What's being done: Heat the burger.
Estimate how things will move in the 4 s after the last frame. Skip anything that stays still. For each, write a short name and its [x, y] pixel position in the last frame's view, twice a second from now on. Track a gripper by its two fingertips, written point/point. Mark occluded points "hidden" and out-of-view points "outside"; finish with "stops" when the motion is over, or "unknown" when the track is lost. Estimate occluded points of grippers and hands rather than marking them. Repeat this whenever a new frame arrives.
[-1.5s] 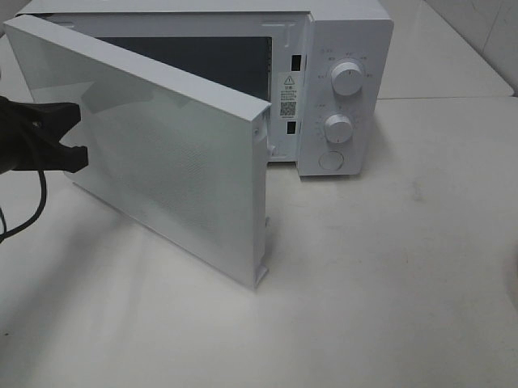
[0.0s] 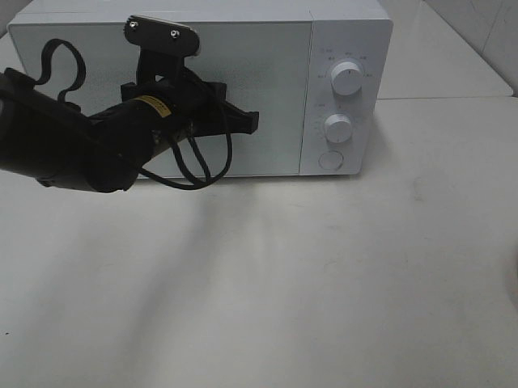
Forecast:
black robot gripper: [226, 91]/[257, 121] [233, 104]/[262, 129] [256, 170]/[259, 178] [200, 225]/[194, 237] [91, 205]/[85, 217] outside outside outside outside

